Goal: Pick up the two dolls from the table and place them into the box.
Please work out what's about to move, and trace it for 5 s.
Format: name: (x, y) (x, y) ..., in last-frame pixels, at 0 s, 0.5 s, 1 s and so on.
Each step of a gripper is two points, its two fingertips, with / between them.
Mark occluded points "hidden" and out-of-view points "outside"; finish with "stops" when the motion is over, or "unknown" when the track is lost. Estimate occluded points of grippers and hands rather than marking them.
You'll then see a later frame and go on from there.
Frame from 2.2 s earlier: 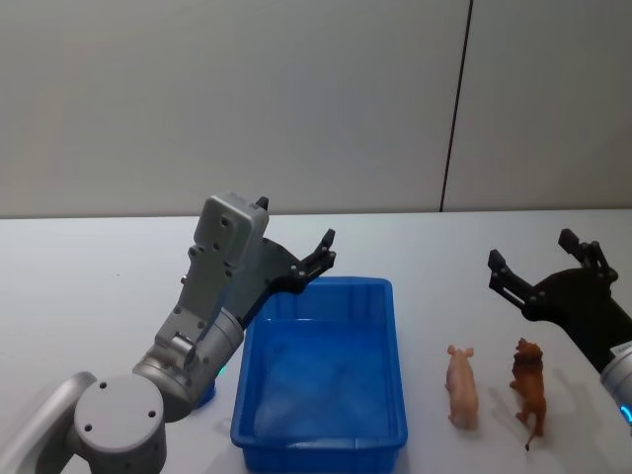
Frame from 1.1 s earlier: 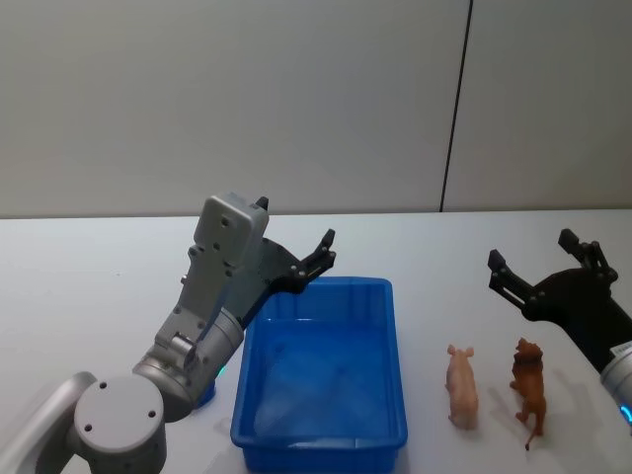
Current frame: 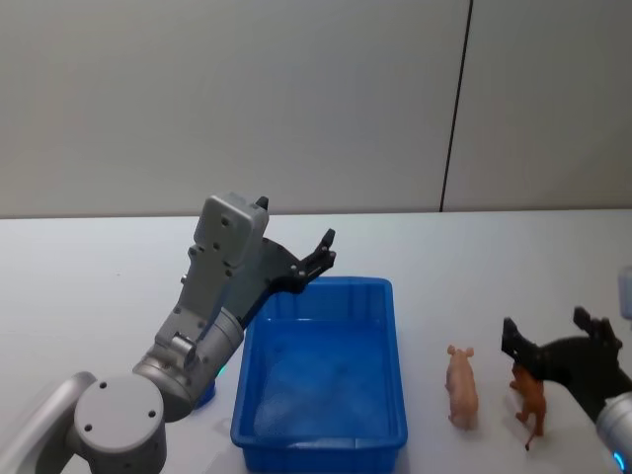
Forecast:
brown toy lion: (528, 387) (528, 387) (528, 387) (525, 385) (519, 371) (505, 336) (457, 310) (389, 309) (356, 330) (333, 355) (319, 369)
robot's right gripper: (508, 330)/(574, 318) (512, 365)/(577, 356) (500, 388)/(562, 378) (500, 399)/(540, 394) (506, 393)/(524, 390) (494, 353)/(512, 348) (448, 327)/(465, 319) (378, 329)/(393, 319) (315, 345)/(337, 325) (310, 346)/(353, 310) (350, 329)/(402, 296)

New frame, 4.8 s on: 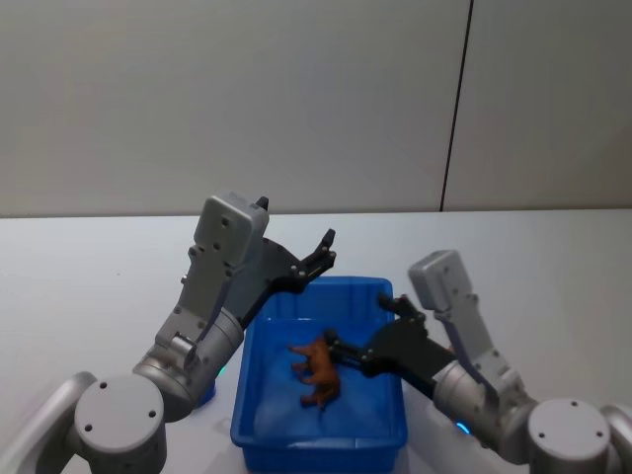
brown toy lion: (319, 369) (319, 369) (319, 369) (319, 369) (319, 369) (319, 369) (319, 369) (319, 369) (317, 369) (310, 369) (304, 369)
pink toy pig: (462, 387) (462, 387) (462, 387) (462, 387) (461, 387) (456, 385) (454, 373) (448, 344) (429, 330) (399, 353) (368, 375)
robot's right gripper: (330, 335)/(380, 300) (381, 327)/(437, 299) (414, 342)/(474, 320) (420, 366)/(481, 347) (422, 387)/(483, 371) (427, 399)/(470, 389) (437, 394)/(460, 389) (439, 358)/(463, 351) (408, 329)/(431, 320) (350, 325)/(371, 314) (313, 328)/(357, 303)

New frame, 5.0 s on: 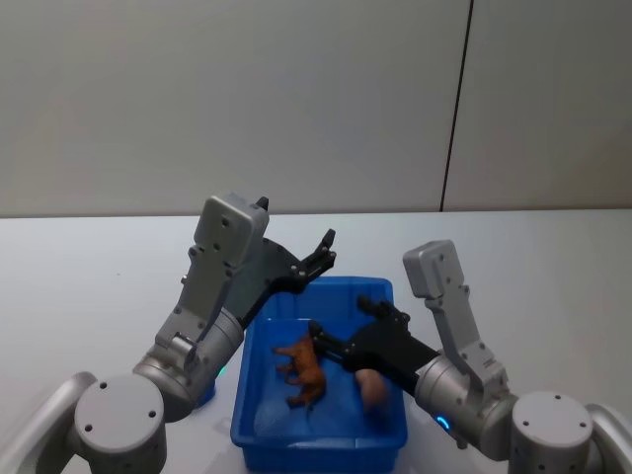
robot's left gripper: (265, 200)/(328, 231) (265, 200)/(328, 231) (265, 200)/(328, 231) (265, 200)/(328, 232) (249, 211)/(312, 240) (205, 239)/(268, 264) (169, 274)/(232, 296) (150, 303)/(211, 323) (148, 320)/(207, 340) (154, 341)/(211, 360) (162, 353)/(213, 372)
robot's right gripper: (313, 328)/(357, 303) (344, 316)/(398, 291) (403, 322)/(463, 304) (434, 331)/(497, 316) (443, 334)/(507, 320) stops

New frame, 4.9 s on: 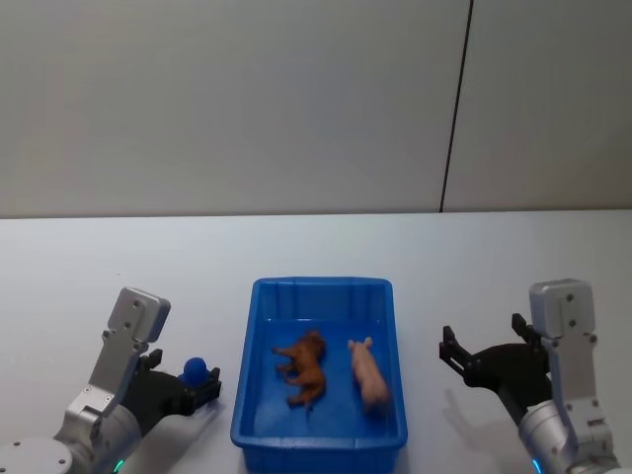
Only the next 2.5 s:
blue pawn-shaped toy: (196, 384) (195, 385) (194, 387) (197, 365) (217, 317) (252, 289)
robot's left gripper: (159, 352)/(214, 371) (175, 354)/(207, 366) (186, 359)/(202, 365) (191, 341)/(203, 346) (212, 288)/(224, 293) (258, 258)/(271, 267)

